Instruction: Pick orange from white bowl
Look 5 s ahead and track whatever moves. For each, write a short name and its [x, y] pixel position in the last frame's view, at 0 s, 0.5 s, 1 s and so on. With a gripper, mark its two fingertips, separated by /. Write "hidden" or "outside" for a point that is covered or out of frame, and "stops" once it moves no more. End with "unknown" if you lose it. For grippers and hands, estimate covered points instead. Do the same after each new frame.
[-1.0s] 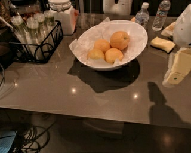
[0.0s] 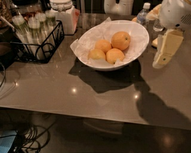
robot gripper: [156, 66]/[147, 17] [147, 49]/[140, 4] [141, 45]/[128, 2] [133, 45]/[120, 9] [128, 45]/[117, 15] [124, 41]/[117, 22] [124, 44]/[117, 23] [122, 46]/[116, 26] [121, 49]/[115, 28] [122, 51]/[114, 31] [122, 51]/[114, 33]

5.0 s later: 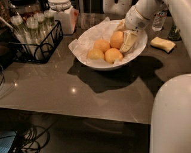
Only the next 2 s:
large orange: [120, 40] [120, 41] [120, 41] [127, 32] [137, 24]
robot gripper: [122, 51]/[114, 33] [121, 49]/[115, 34] [121, 50]/[115, 34] [126, 42]/[123, 24] [134, 36]/[134, 14]

